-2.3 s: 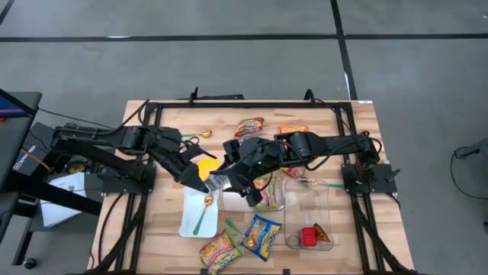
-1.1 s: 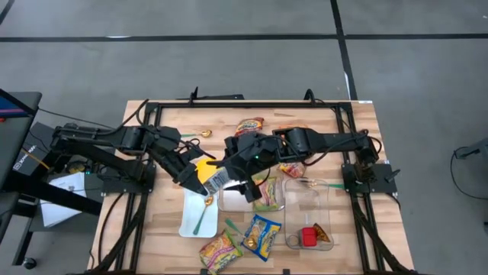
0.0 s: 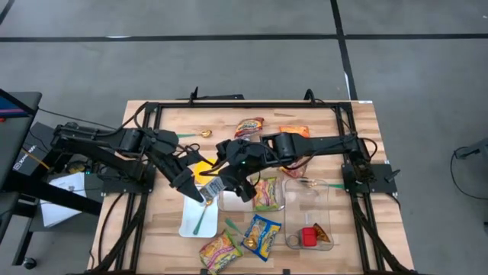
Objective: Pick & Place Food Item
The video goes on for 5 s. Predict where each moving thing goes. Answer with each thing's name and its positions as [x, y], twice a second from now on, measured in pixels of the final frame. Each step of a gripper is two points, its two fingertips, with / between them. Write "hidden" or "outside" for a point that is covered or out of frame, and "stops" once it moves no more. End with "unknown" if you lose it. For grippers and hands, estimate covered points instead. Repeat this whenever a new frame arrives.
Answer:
spice bottle with white cap: [213, 189] [214, 190] [216, 192] [228, 190] [253, 182] [250, 162] [237, 144] [226, 144] [226, 134] [225, 129] [224, 127]
robot's left gripper: [200, 201]/[202, 202] [200, 201]/[202, 202] [200, 201]/[202, 202] [202, 197]/[198, 206] [216, 175]/[211, 192] [225, 147]/[223, 169] [227, 134]/[227, 157] [237, 130]/[238, 153] [231, 121]/[231, 143] [230, 122]/[229, 140] [229, 122]/[229, 135]
robot's right gripper: [223, 188]/[213, 168] [221, 193]/[212, 174] [221, 191]/[216, 180] [242, 190]/[237, 179] [264, 187]/[260, 176] [263, 165]/[262, 154] [243, 151]/[242, 139] [231, 157]/[231, 144] [231, 146]/[231, 133] [230, 143]/[230, 130] [229, 141]/[229, 128]

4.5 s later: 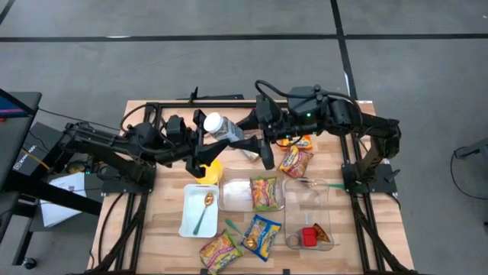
spice bottle with white cap: [225, 129] [224, 127] [219, 125] [235, 159] [249, 177] [249, 178] [249, 178] [249, 179] [258, 179] [275, 182] [292, 194]
robot's left gripper: [230, 122]/[229, 140] [229, 122]/[229, 135] [224, 120]/[224, 133] [238, 156]/[237, 167] [250, 174]/[249, 184] [251, 176]/[250, 186] [251, 176]/[250, 186] [251, 176]/[250, 186] [245, 173]/[246, 192] [225, 149]/[226, 165] [207, 129]/[210, 143]
robot's right gripper: [230, 143]/[230, 130] [229, 141]/[229, 128] [234, 136]/[235, 118] [245, 140]/[245, 122] [260, 163]/[257, 147] [252, 178]/[249, 162] [254, 180]/[250, 165] [253, 178]/[250, 167] [258, 177]/[256, 166] [277, 182]/[275, 171] [299, 187]/[300, 175]

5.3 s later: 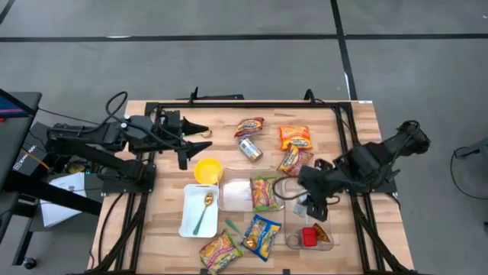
spice bottle with white cap: [302, 204] [297, 211] [295, 218] [294, 224] [294, 228] [294, 231] stops
robot's left gripper: [209, 129]/[213, 142] [218, 133]/[222, 146] [225, 137]/[229, 148] [225, 137]/[228, 148] [225, 137]/[229, 148] [225, 138]/[229, 147] [225, 138]/[228, 148] stops
robot's right gripper: [303, 201]/[305, 190] [299, 210]/[302, 201] [296, 216]/[296, 205] [296, 224]/[293, 213] [295, 226]/[292, 215] [295, 230]/[291, 219] [295, 235]/[290, 216] [296, 225]/[295, 206] [298, 181]/[303, 166] [304, 166]/[310, 152] [300, 169]/[306, 155]

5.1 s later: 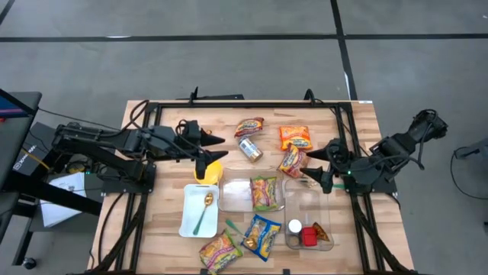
dark red ramen packet: [296, 161] [296, 161] [296, 161] [296, 161] [296, 161] [296, 161] [295, 161] [295, 161] [297, 163] [290, 168] [280, 173]
robot's right gripper: [300, 169]/[306, 155] [304, 152]/[311, 141] [312, 147]/[320, 135] [306, 157]/[311, 143] [298, 170]/[300, 156] [294, 167]/[297, 154] [293, 168]/[295, 156] [293, 164]/[294, 159] [298, 166]/[298, 165] [294, 155]/[294, 155] [291, 148]/[291, 148]

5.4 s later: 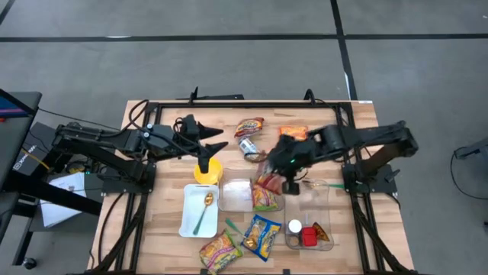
dark red ramen packet: [272, 177] [252, 192] [241, 193] [240, 193] [239, 193] stops
robot's left gripper: [224, 131]/[228, 142] [211, 113]/[218, 122] [184, 97]/[191, 107] [188, 104]/[194, 114] [188, 104]/[194, 115] [188, 104]/[194, 115] [188, 104]/[194, 115] [188, 104]/[194, 115] [190, 108]/[196, 119] [196, 117]/[200, 129] [215, 152]/[213, 165]
robot's right gripper: [273, 170]/[273, 170] [254, 189]/[254, 189] [242, 190]/[242, 190] [240, 194]/[240, 194] [239, 190]/[239, 190] [238, 190]/[238, 190] [238, 194]/[237, 191] [241, 190]/[240, 181] [245, 180]/[245, 170] [264, 170]/[265, 160] [280, 152]/[284, 142]

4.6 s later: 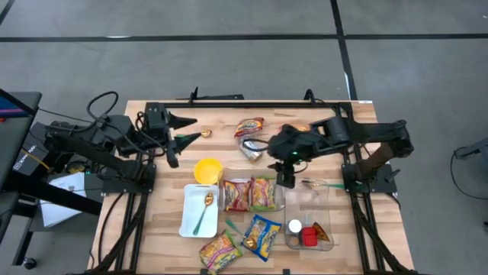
green and pink ramen packet: [220, 252] [220, 252] [220, 252] [220, 252] [220, 252] [220, 252] [220, 252] [220, 252] [220, 252] [219, 255] [216, 265]
robot's left gripper: [198, 120]/[201, 133] [218, 163]/[215, 177] [217, 197]/[214, 213] [225, 220]/[226, 239] [237, 253]/[237, 270] [250, 259]/[251, 273] [256, 250]/[259, 264] [252, 244]/[256, 257] [251, 244]/[256, 256] [251, 243]/[254, 249] [257, 250]/[257, 250]
robot's right gripper: [268, 167]/[270, 156] [282, 149]/[287, 139] [286, 161]/[291, 148] [297, 176]/[300, 161] [304, 182]/[306, 167] stops

